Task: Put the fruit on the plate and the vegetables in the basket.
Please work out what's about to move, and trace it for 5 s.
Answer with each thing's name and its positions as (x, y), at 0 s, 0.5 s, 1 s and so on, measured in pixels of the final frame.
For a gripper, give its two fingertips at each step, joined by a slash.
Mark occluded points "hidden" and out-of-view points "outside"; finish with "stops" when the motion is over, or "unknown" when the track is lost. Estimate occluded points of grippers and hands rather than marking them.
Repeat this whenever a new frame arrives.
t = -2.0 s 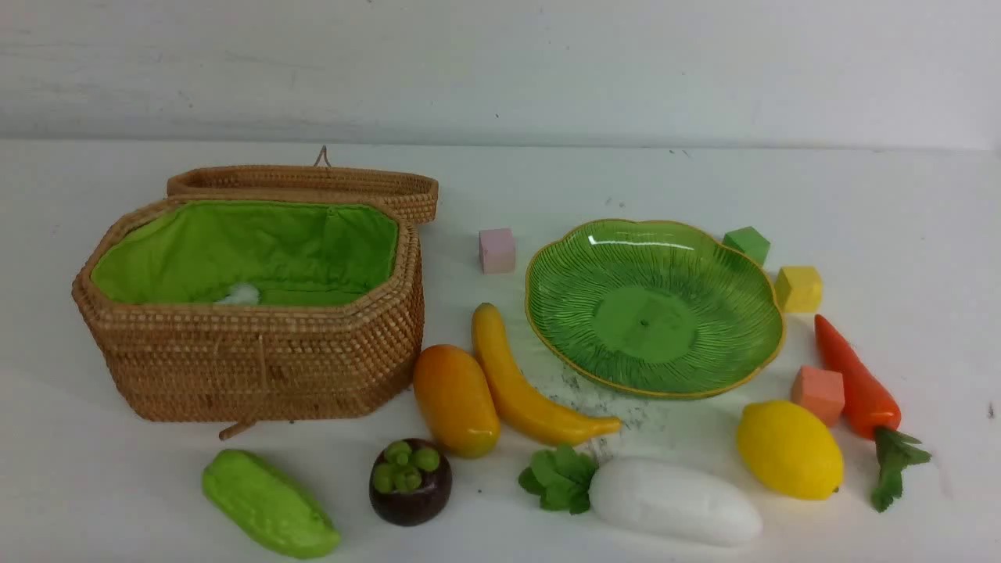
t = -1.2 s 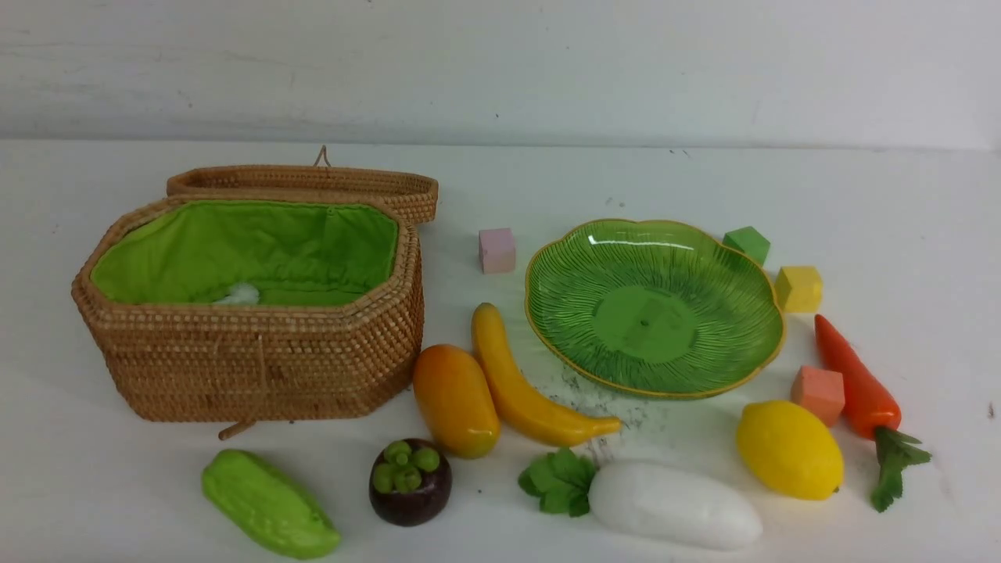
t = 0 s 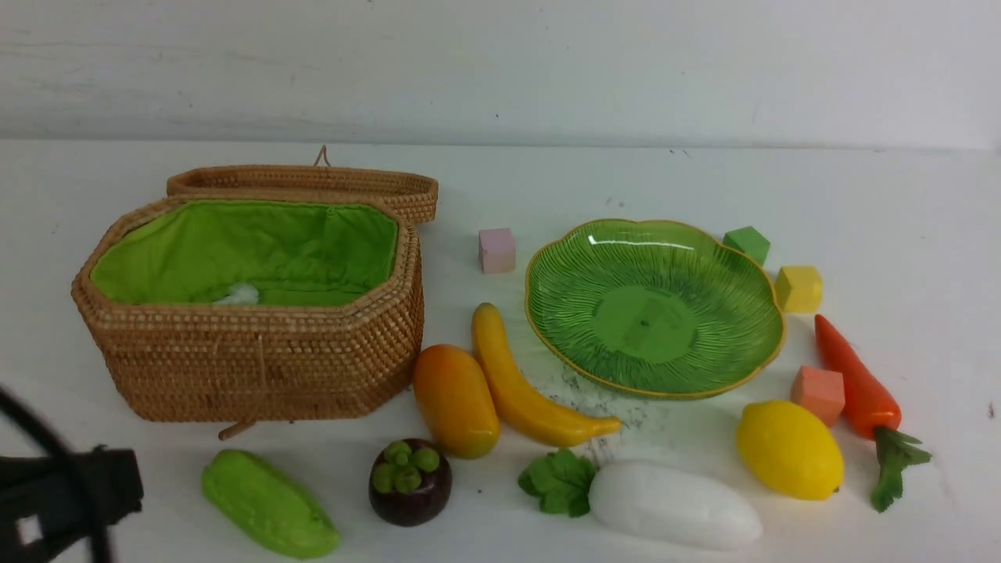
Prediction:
green bumpy gourd: (271, 504) (271, 504) (271, 504) (271, 504) (269, 504) (264, 506) hidden hidden (236, 353) (183, 211) (197, 206)
robot's left gripper: (125, 474)/(125, 474) (168, 485)/(168, 485) (254, 544)/(254, 544) (233, 498)/(315, 483) (223, 500)/(316, 476) (223, 489)/(308, 463) (215, 531)/(297, 508) outside/(255, 554) (207, 345)/(266, 395) (179, 188)/(203, 248) (186, 159)/(224, 237)

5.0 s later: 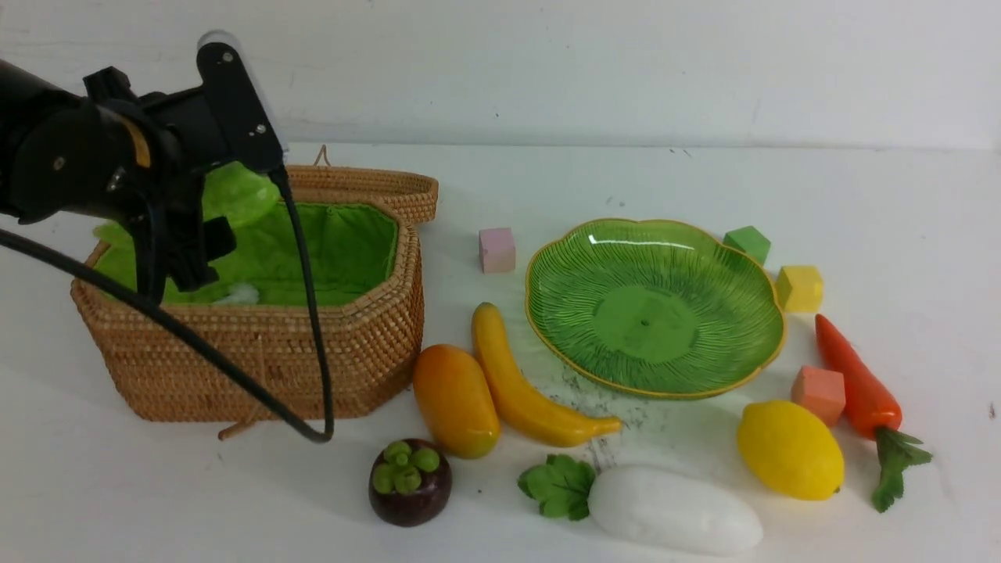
green bumpy gourd: (197, 206) (281, 303) stops
robot's left gripper: (186, 159)/(224, 237) (185, 169)/(251, 206) (394, 537)/(396, 539) (400, 443)/(459, 515) (425, 437)/(472, 504) (412, 446)/(457, 512) (400, 418)/(455, 482) (381, 457)/(439, 518) (386, 481)/(433, 530) (381, 493)/(430, 541) (342, 492)/(398, 541)

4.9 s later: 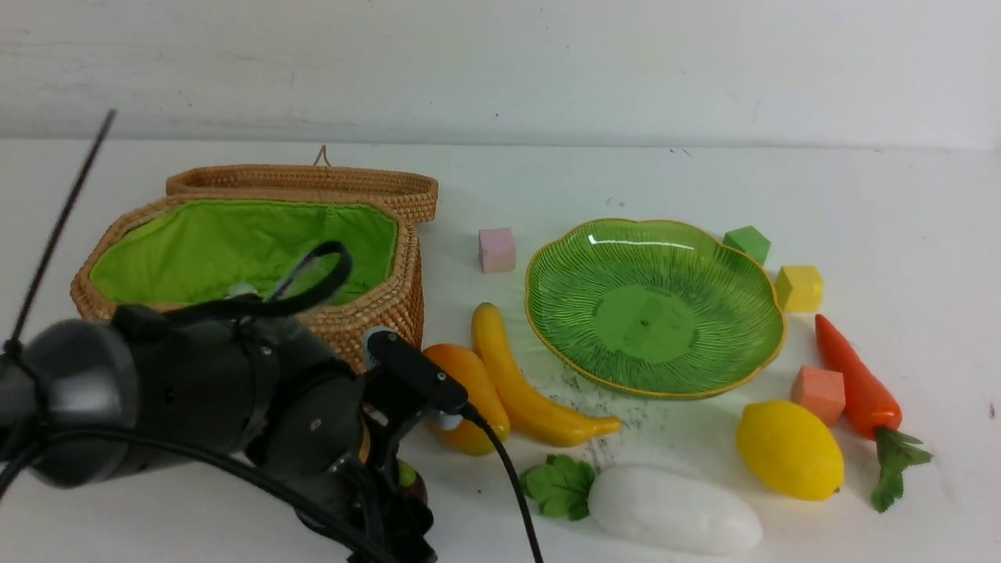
purple mangosteen: (389, 494) (500, 420) (610, 346) (679, 353) (669, 344) (674, 347) stops
robot's left gripper: (349, 504)/(401, 553) (486, 258)/(556, 291) (634, 278)/(684, 310) (623, 302)/(675, 344) (578, 255)/(578, 255) (480, 442)/(483, 443) (427, 419)/(512, 441) (435, 396)/(514, 412) (433, 412)/(507, 428) (431, 419)/(503, 436) (435, 429)/(491, 444)

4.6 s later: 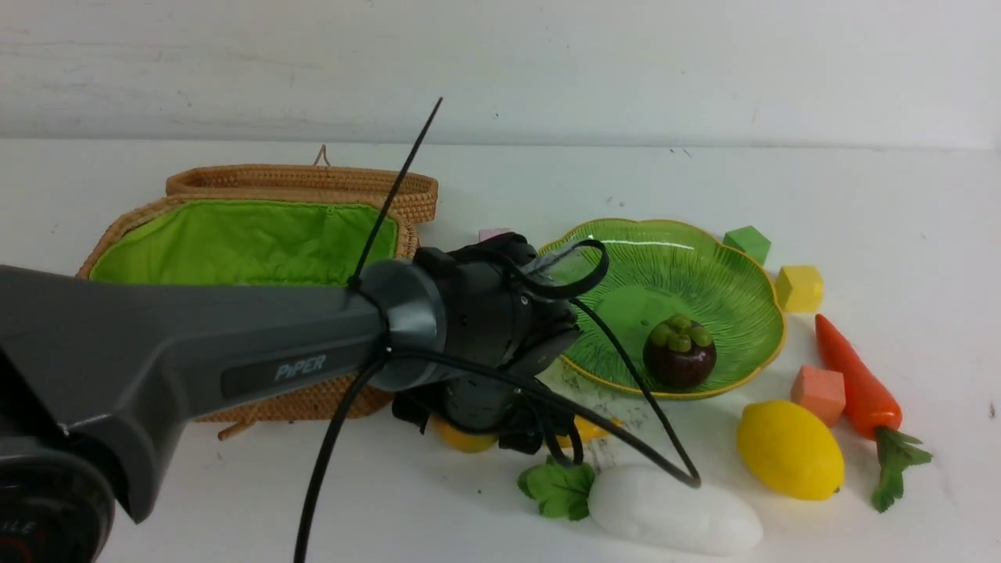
orange mango: (460, 397) hidden hidden hidden (633, 255) (623, 294) (631, 296) (641, 292) stops
robot's left gripper: (431, 417)/(503, 435) (438, 430)/(488, 444) (425, 433)/(477, 448) (450, 400)/(506, 420) (611, 277)/(658, 305) (571, 285)/(642, 322) (546, 281)/(558, 288) (505, 479)/(505, 482) (572, 393)/(554, 471) (569, 396)/(548, 451) (562, 417)/(545, 460)

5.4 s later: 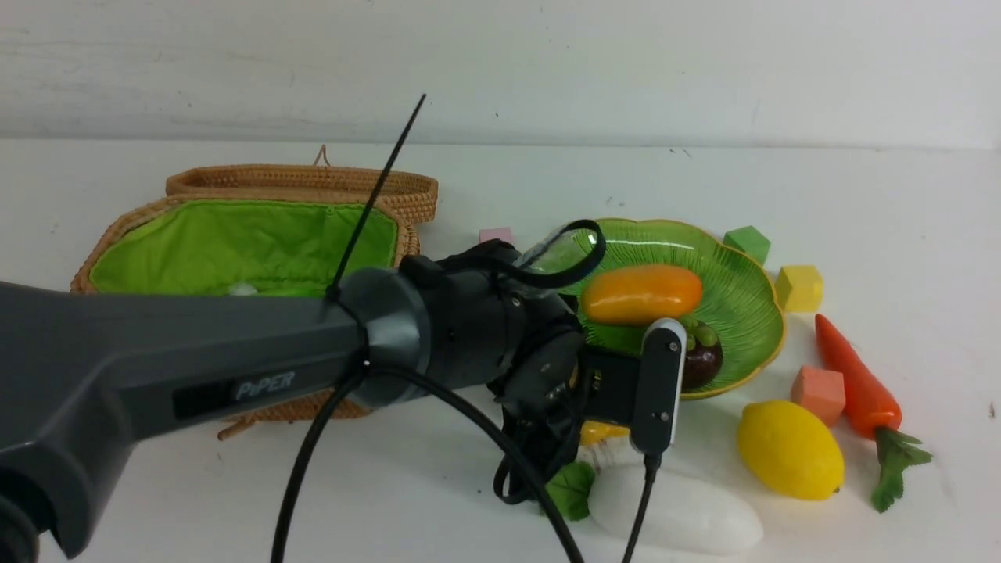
orange mango: (643, 296) (643, 296) (643, 296) (643, 296) (643, 296) (644, 295) (646, 294) (660, 291) (657, 288) (663, 291) (668, 294)
yellow banana: (546, 397) (546, 397) (543, 397) (530, 396) (524, 368) (555, 322) (588, 281) (609, 323) (614, 332) stops
robot's left gripper: (567, 399)/(559, 445) (576, 390)/(562, 445) (575, 403)/(559, 456) (550, 428)/(537, 465) (541, 399)/(527, 437) (621, 281)/(611, 325) (659, 319)/(648, 358) (661, 307)/(645, 370) (611, 295)/(623, 307) (303, 368)/(303, 368) outside
robot's right gripper: outside outside outside outside outside outside outside outside outside (890, 421)/(908, 403) (695, 492)/(718, 437)

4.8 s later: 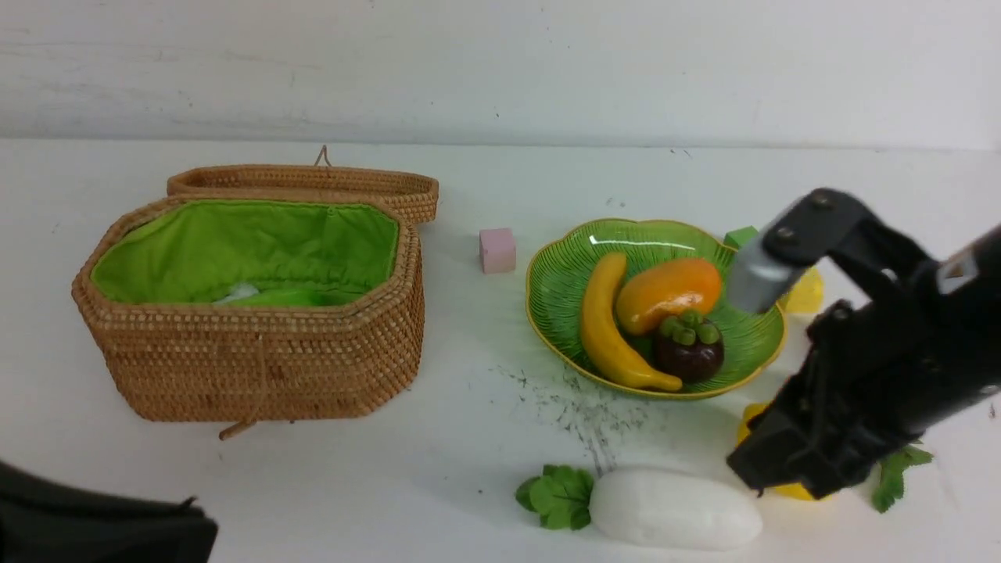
white radish with green leaves: (651, 507) (653, 504) (655, 502) (560, 431) (340, 214) (296, 191) (328, 253) (336, 269) stops
robot's left gripper: (207, 531)/(207, 531) outside outside outside outside outside (42, 516)/(43, 517) outside outside outside outside
robot's right gripper: (745, 467)/(764, 437) (665, 520)/(675, 449) (651, 553)/(648, 479) (594, 533)/(609, 471) (254, 180)/(301, 116) (231, 195)/(292, 122) (497, 185)/(504, 175) (843, 389)/(864, 379) (765, 428)/(842, 417) (744, 447)/(813, 434) (732, 463)/(806, 454)

